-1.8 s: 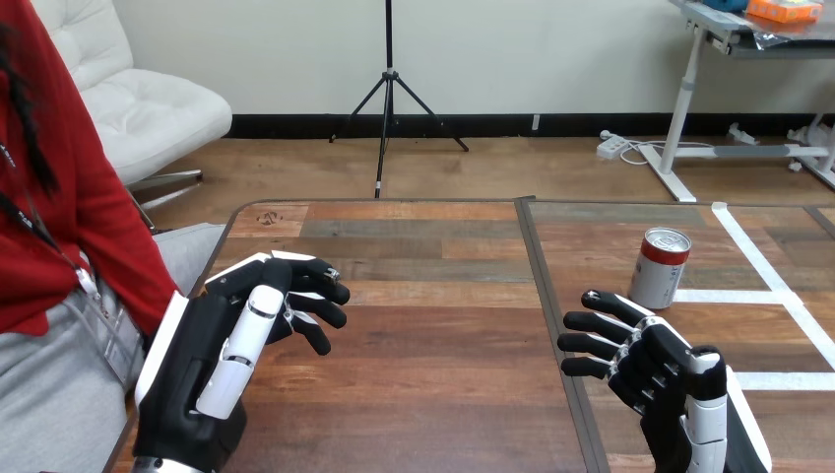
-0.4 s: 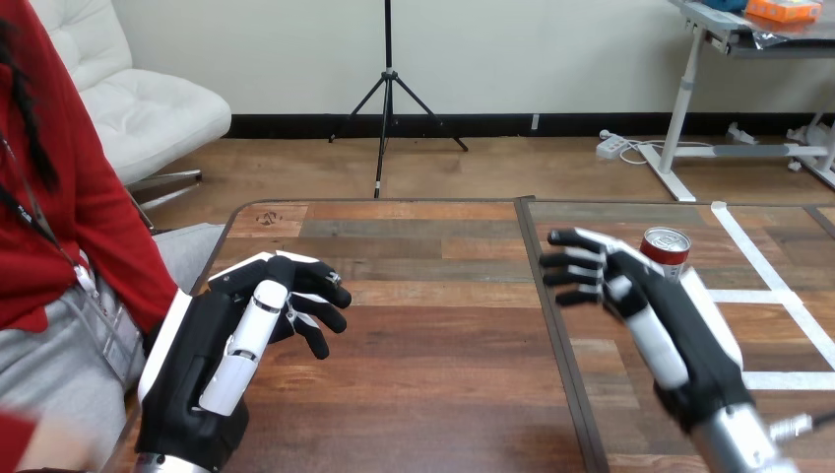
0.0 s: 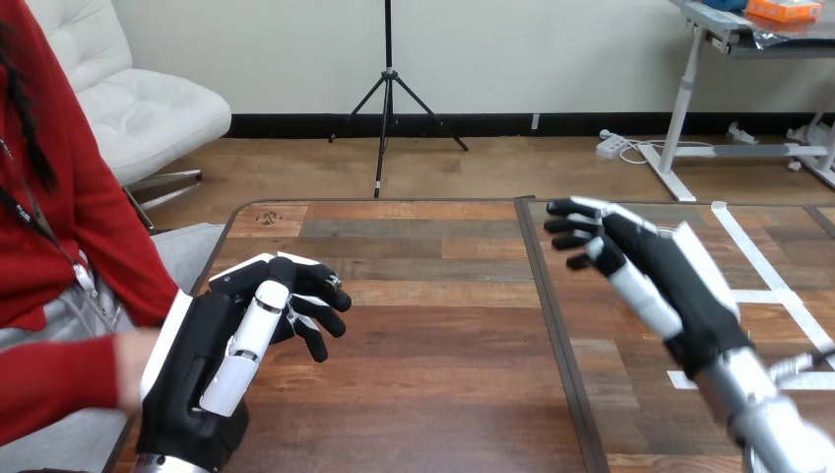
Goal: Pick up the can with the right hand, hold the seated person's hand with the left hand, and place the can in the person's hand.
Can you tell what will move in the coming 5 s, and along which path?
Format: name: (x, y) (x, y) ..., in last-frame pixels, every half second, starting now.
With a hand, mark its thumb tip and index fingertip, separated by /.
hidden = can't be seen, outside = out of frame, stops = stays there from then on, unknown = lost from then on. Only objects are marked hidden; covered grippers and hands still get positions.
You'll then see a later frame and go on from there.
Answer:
left robot hand: (283, 264)/(341, 284) (283, 265)/(339, 285) (285, 266)/(338, 287) (286, 267)/(337, 289) (286, 267)/(337, 290) (285, 264)/(337, 287) (283, 257)/(335, 280) (281, 251)/(333, 273) stops
right robot hand: (590, 244)/(547, 206) (573, 209)/(553, 182) (564, 196)/(567, 176) (557, 194)/(582, 178) (559, 209)/(602, 188) (569, 212)/(623, 187) (580, 202)/(637, 179) (591, 193)/(652, 171) (597, 190)/(658, 173) (595, 197)/(652, 191) (594, 203)/(650, 195)
person's hand: (190, 335)/(193, 357) (290, 348)/(287, 366) (329, 335)/(325, 357) (354, 330)/(348, 353) stops

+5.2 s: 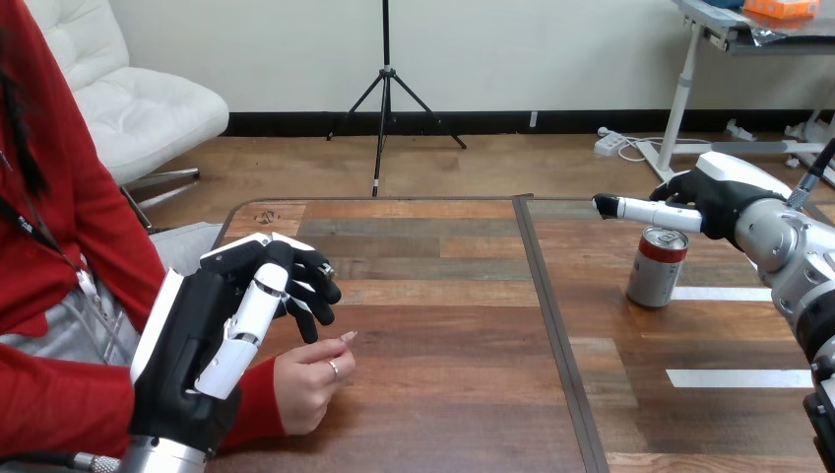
right robot hand: (594, 204)/(650, 197) (594, 209)/(651, 205) (594, 211)/(655, 211) (593, 211)/(655, 219) (593, 211)/(654, 228) (592, 210)/(653, 237) (591, 209)/(652, 239) (591, 205)/(653, 238) (593, 196)/(653, 231) (594, 179)/(651, 216) (596, 164)/(650, 204)

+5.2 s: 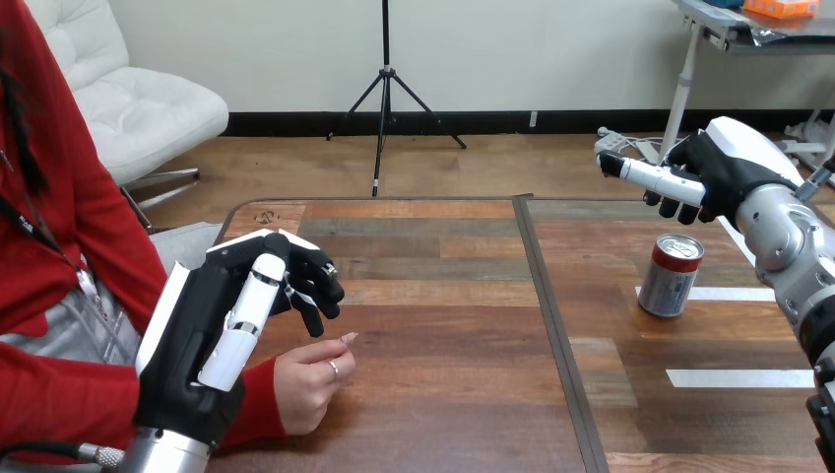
silver and red can: (671, 276) (671, 276) (671, 276) (671, 276) (671, 276) (670, 279) (665, 288) (663, 293) stops
left robot hand: (278, 239)/(334, 270) (279, 240)/(335, 272) (280, 241)/(336, 273) (280, 242)/(336, 273) (279, 243)/(334, 274) (276, 248)/(331, 279) stops
right robot hand: (598, 159)/(650, 200) (596, 174)/(650, 200) (597, 186)/(651, 196) (598, 194)/(653, 195) (599, 200)/(655, 200) (601, 205)/(658, 206) (602, 208)/(661, 209) (594, 228)/(655, 231) (586, 245)/(648, 251) (586, 243)/(648, 248) (584, 234)/(645, 242)

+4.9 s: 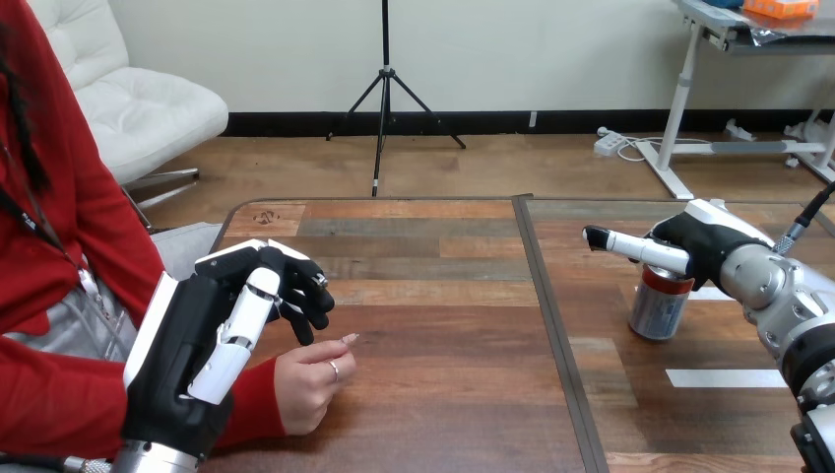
right robot hand: (584, 235)/(645, 243) (584, 230)/(645, 236) (599, 215)/(652, 219) (613, 200)/(660, 202) (622, 216)/(665, 209) (620, 251)/(664, 231) (617, 275)/(661, 241) (615, 287)/(659, 243) (617, 294)/(659, 245) (620, 299)/(659, 249) (625, 306)/(658, 252)

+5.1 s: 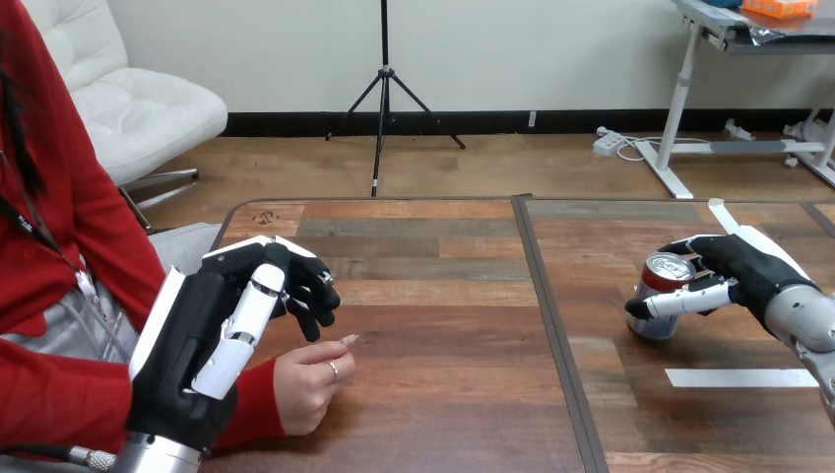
silver and red can: (660, 297) (660, 302) (661, 305) (661, 308) (661, 311) (662, 313) (660, 312) (656, 309) (651, 306) (661, 286) (671, 271)
left robot hand: (277, 248)/(330, 278) (275, 248)/(329, 278) (273, 247)/(327, 277) (271, 247)/(324, 277) (269, 246)/(322, 276) (261, 244)/(317, 274) (266, 247)/(312, 272) (280, 253)/(309, 271) (294, 259)/(305, 270) (331, 323)/(309, 265) (339, 374)/(309, 271)
right robot hand: (626, 307)/(658, 252) (634, 308)/(656, 255) (636, 306)/(658, 258) (638, 303)/(661, 262) (639, 301)/(663, 265) (638, 302)/(663, 267) (636, 302)/(660, 266) (632, 300)/(656, 263) (628, 298)/(651, 260) (637, 280)/(659, 242) (648, 267)/(670, 226)

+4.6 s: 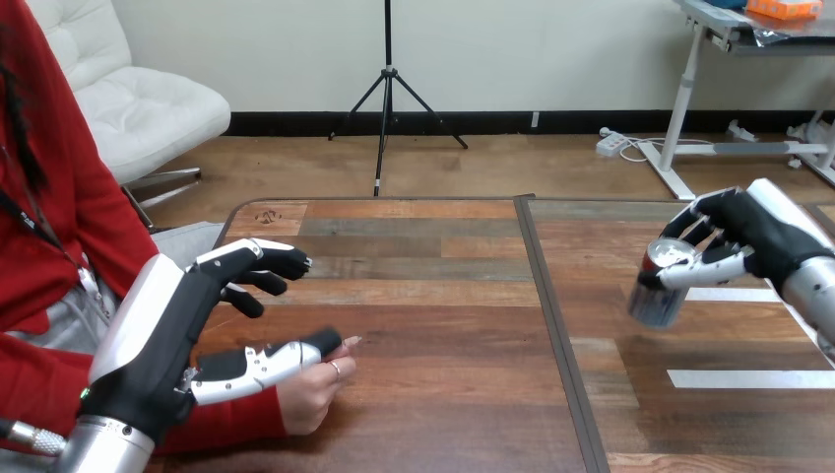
silver and red can: (663, 282) (673, 268) (671, 267) (668, 265) stops
left robot hand: (338, 336)/(309, 264) (339, 384)/(309, 273) (326, 419)/(312, 307) (315, 431)/(309, 323) (303, 443)/(305, 339) (292, 451)/(294, 348) (288, 448)/(286, 342) (289, 439)/(284, 328) (288, 431)/(282, 324) (285, 426)/(283, 331) (284, 425)/(282, 342)
right robot hand: (639, 277)/(660, 238) (650, 264)/(672, 223) (647, 263)/(668, 222) (646, 262)/(666, 220) stops
person's hand: (360, 338)/(351, 359) (360, 341)/(350, 362) (363, 344)/(352, 365) (363, 344)/(353, 365) (364, 345)/(353, 366) (363, 345)/(354, 366) (368, 348)/(357, 368) (377, 353)/(364, 372) (391, 364)/(373, 378) (394, 363)/(376, 378) (395, 357)/(377, 373)

